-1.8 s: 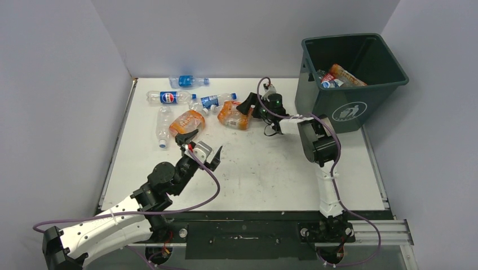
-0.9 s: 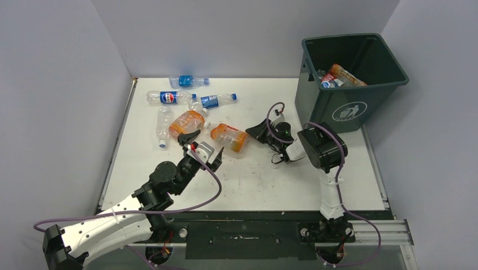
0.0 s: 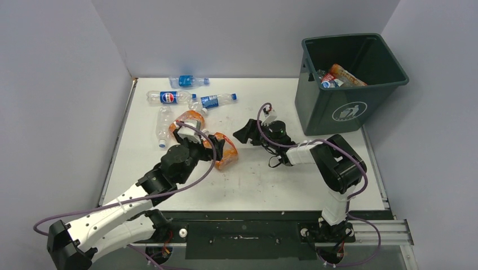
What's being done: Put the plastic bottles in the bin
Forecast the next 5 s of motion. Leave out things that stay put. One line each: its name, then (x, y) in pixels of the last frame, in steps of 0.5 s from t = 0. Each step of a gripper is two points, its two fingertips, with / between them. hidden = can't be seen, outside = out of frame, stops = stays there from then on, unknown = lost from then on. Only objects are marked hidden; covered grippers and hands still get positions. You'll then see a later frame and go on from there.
small orange-labelled bottle: (222, 150) (222, 150) (222, 150) (223, 150) (225, 151) (225, 128) (238, 141) (245, 157) (244, 154) (246, 145) (285, 89)
robot's left gripper: (201, 135)/(224, 139) (200, 153)/(215, 143) (199, 159)/(213, 147) (208, 160)/(220, 148) (218, 150)/(221, 147) (215, 122)/(220, 122) (227, 124)/(232, 131) (241, 159)/(243, 167) (238, 150)/(241, 159) (233, 141)/(243, 163) (189, 119)/(214, 131)
robot's right gripper: (234, 134)/(247, 134) (230, 140)/(242, 141) (228, 142)/(234, 143) (230, 145)/(235, 146) (232, 148)/(238, 148) (238, 133)/(251, 130) (257, 122)/(273, 113) (259, 137)/(272, 120) (253, 140)/(264, 125) (251, 136)/(255, 131) (297, 74)/(306, 72)

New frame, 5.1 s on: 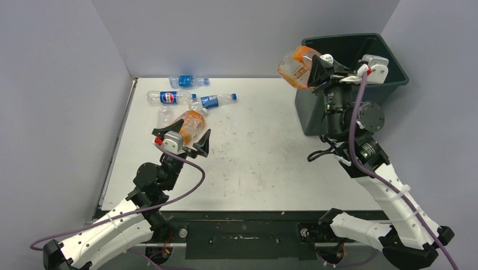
small orange-labelled bottle: (301, 67) (344, 63) (355, 66) (343, 71) (333, 74) (331, 75) stops
large orange-labelled bottle: (187, 125) (187, 125) (187, 125) (187, 125) (187, 125) (187, 125) (187, 125) (189, 126) (191, 128) (193, 129) (201, 135)
robot's left gripper: (183, 119)/(209, 128) (183, 121)/(209, 129) (187, 123)/(213, 132) (188, 123)/(214, 133) (189, 123)/(214, 134) (186, 123)/(212, 133) (173, 120)/(200, 122) (181, 116)/(203, 120) (184, 125)/(203, 133) (189, 129)/(207, 137) (204, 137)/(224, 143)
robot's right gripper: (318, 55)/(329, 57) (387, 50)/(394, 57) (372, 66)/(378, 72) (367, 63)/(375, 70) (350, 57)/(362, 65) (326, 37)/(345, 48) (250, 100)/(269, 98) (252, 141)/(267, 140) (254, 144)/(268, 143) (257, 141)/(271, 139) (262, 141)/(277, 139)

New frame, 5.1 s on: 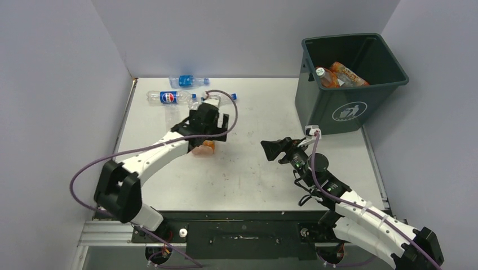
large orange-labelled bottle: (204, 136) (203, 137) (203, 137) (204, 136) (206, 135) (213, 138) (223, 146) (227, 149) (236, 150) (246, 133) (249, 128)
robot's left gripper: (200, 130)/(222, 133) (187, 131)/(205, 124) (188, 135)/(204, 127) (193, 141)/(203, 135) (196, 139)/(202, 134) (199, 139)/(204, 135) (211, 148)/(215, 145) (215, 148)/(218, 145) (218, 152)/(223, 148) (207, 113)/(220, 116) (231, 125)/(229, 142)
robot's right gripper: (262, 142)/(277, 140) (232, 148)/(247, 147) (213, 135)/(225, 137) (212, 135)/(223, 139) (209, 135)/(219, 140) (215, 138)/(221, 142) (235, 148)/(246, 154) (229, 148)/(237, 156) (229, 151)/(234, 156) (243, 136)/(246, 132) (244, 139)/(246, 130)

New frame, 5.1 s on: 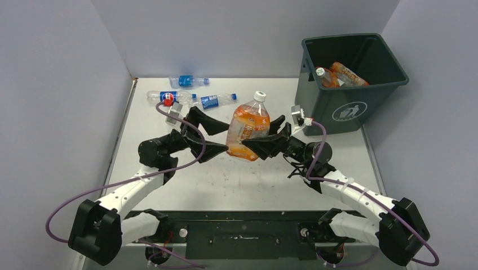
large orange-labelled bottle: (249, 129) (238, 136) (236, 136) (236, 136) (243, 129) (280, 102) (353, 48) (356, 56) (362, 73) (352, 76) (352, 76)
robot's left gripper: (231, 127)/(228, 146) (241, 143)/(240, 159) (239, 145)/(239, 155) (237, 142)/(239, 153) (236, 142)/(240, 155) (217, 127)/(231, 146) (209, 122)/(226, 136) (215, 126)/(231, 139) (214, 126)/(231, 139) (177, 122)/(201, 123) (154, 127)/(179, 121)
robot's right gripper: (243, 140)/(245, 130) (233, 146)/(236, 135) (238, 143)/(247, 123) (236, 109)/(254, 90) (233, 111)/(237, 107) (289, 64)/(300, 63) (384, 27)/(391, 35) (374, 22)/(383, 34) (362, 2)/(382, 24) (266, 55)/(288, 58) (238, 134)/(257, 133)

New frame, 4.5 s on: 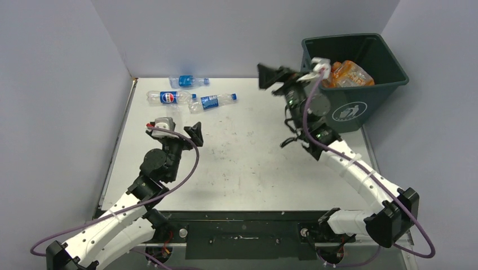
clear unlabelled bottle: (174, 126) (174, 126) (173, 126) (172, 126) (174, 128) (192, 133) (195, 131) (198, 133) (221, 130) (228, 137) (230, 144)
robot's left gripper: (175, 122)/(199, 122) (152, 129)/(176, 122) (156, 133)/(177, 126) (161, 128)/(178, 122) (171, 126)/(177, 124) (189, 135)/(192, 131) (194, 135)/(195, 131) (197, 139)/(199, 136) (176, 127)/(195, 127) (220, 141)/(228, 165) (226, 132)/(227, 148)
robot's right gripper: (260, 63)/(282, 65) (238, 135)/(257, 134) (224, 162)/(241, 156) (227, 165)/(243, 159) (228, 162)/(245, 154) (222, 164)/(237, 154) (210, 167)/(224, 155) (208, 160)/(212, 156) (237, 150)/(243, 147) (248, 161)/(253, 156) (247, 170)/(251, 166)

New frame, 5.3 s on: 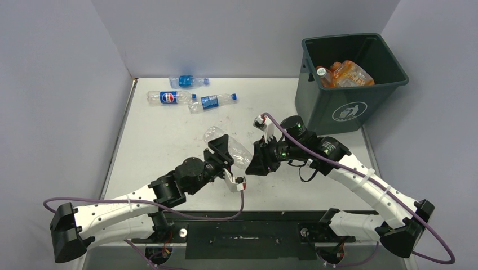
clear unlabelled bottle: (229, 150) (233, 148) (236, 146) (236, 146) (255, 116) (325, 66) (361, 63) (372, 73) (361, 75) stops
robot's left gripper: (228, 137)/(228, 144) (229, 144)/(233, 154) (237, 151)/(241, 160) (237, 153)/(242, 161) (226, 143)/(240, 165) (210, 131)/(230, 149) (203, 130)/(225, 148) stops
robot's right gripper: (246, 172)/(251, 167) (256, 150)/(270, 131) (253, 138)/(268, 121) (240, 134)/(249, 124) (249, 113)/(256, 108) (347, 34)/(358, 39) (382, 37)/(390, 44) (374, 32)/(396, 54) (335, 12)/(363, 29) (304, 40)/(328, 49) (320, 63)/(340, 72)

